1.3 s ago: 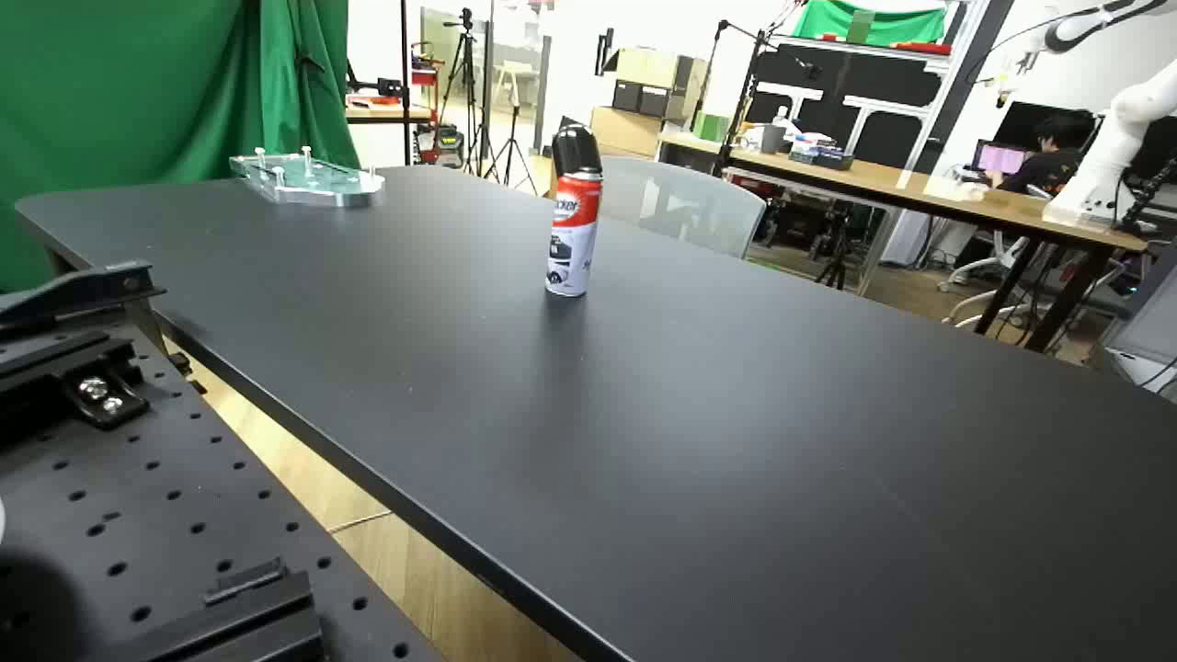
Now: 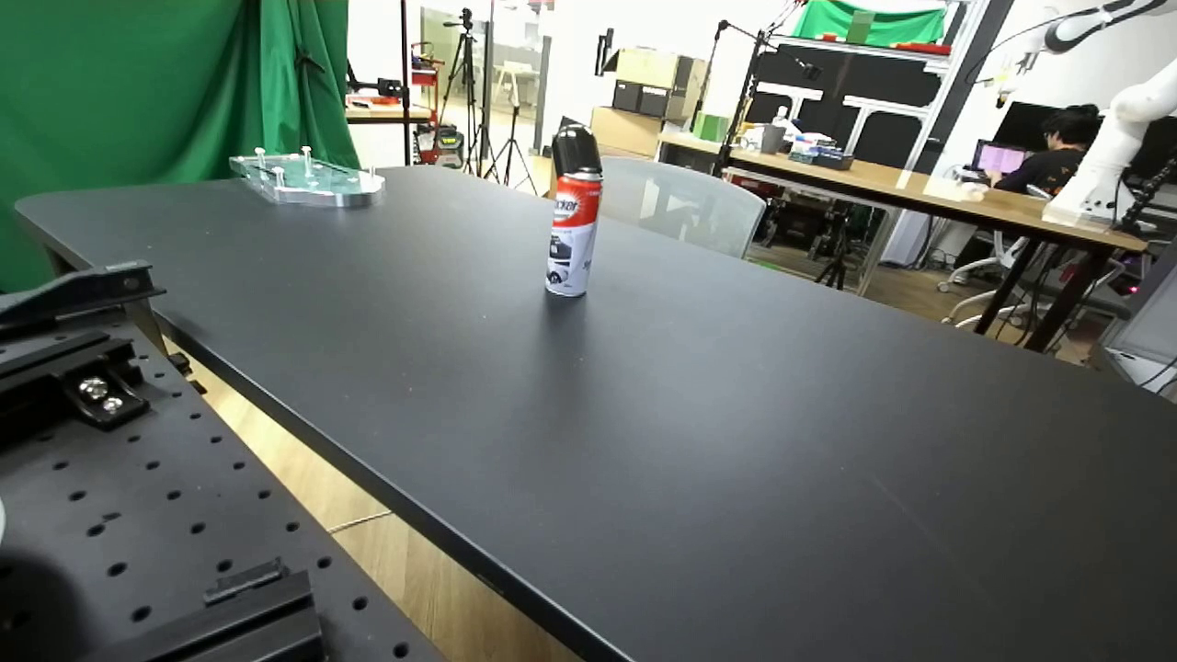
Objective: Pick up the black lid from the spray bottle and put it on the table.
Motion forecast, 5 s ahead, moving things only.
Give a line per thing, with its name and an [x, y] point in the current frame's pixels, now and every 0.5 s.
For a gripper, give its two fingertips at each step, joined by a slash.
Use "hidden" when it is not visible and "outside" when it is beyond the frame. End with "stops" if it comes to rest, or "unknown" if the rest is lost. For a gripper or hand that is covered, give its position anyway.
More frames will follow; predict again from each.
black lid: [576, 151] [576, 151] [576, 151] [576, 151] [576, 151] [576, 151] [576, 151] [583, 136] [597, 92] [633, 71] [663, 88]
gripper: outside outside/[530, 14] [630, 79]/[544, 87] [609, 106]/[533, 111] [597, 102]/[526, 107] [609, 123]/[539, 128] [606, 146]/[546, 149] [602, 148]/[561, 150] [614, 93]/[572, 93] [652, 61]/[609, 59] [696, 108]/[649, 103]

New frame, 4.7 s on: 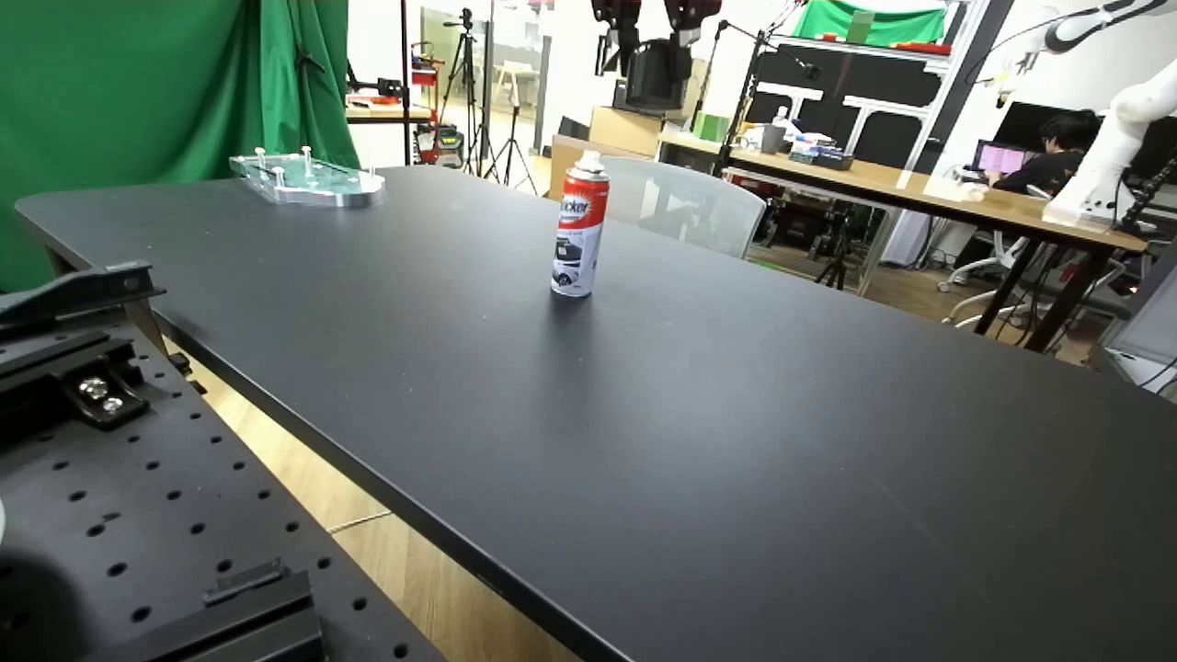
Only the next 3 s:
black lid: [655, 75] [670, 99] [700, 149] [712, 220] [718, 269] [726, 306] [733, 343]
gripper: [679, 79]/[634, 76] [695, 111]/[648, 106] [730, 146]/[685, 139] [731, 233]/[694, 220] [740, 278]/[718, 260] [749, 323]/[742, 302] [728, 366]/[732, 335]

